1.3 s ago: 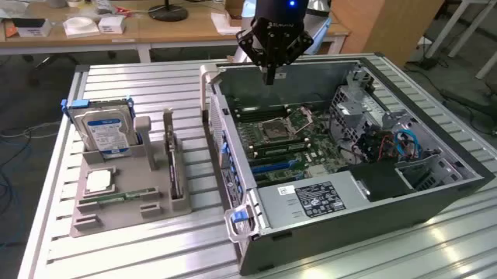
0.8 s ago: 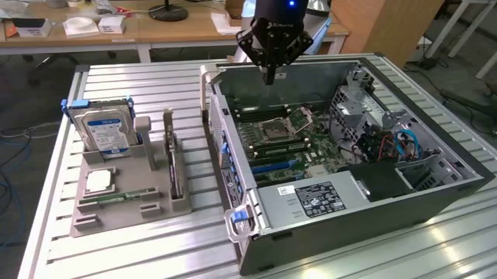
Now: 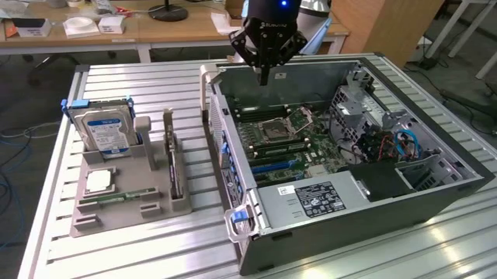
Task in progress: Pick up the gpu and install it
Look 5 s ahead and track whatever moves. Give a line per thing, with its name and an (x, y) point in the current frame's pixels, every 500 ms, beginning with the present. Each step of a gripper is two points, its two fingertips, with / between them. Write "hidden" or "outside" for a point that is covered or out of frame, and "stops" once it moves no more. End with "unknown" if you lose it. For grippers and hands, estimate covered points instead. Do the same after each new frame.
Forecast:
gripper: (262, 85)/(261, 85) (257, 85)/(256, 85) (250, 86)/(250, 86) (244, 86)/(244, 86) (238, 87)/(238, 87) (232, 87)/(232, 87) (227, 88)/(227, 88) (221, 89)/(221, 89) (215, 89)/(215, 89) (208, 90)/(208, 90) (201, 90)/(201, 90)

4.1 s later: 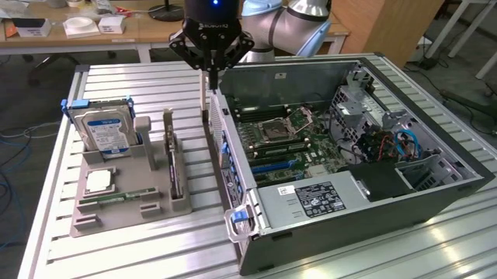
gripper: (214, 89)/(213, 89) (207, 90)/(207, 90) (200, 91)/(200, 91) (193, 91)/(193, 91) (186, 92)/(186, 92) (180, 93)/(180, 93) (173, 93)/(173, 93) (166, 94)/(166, 94) (158, 95)/(158, 95) stops

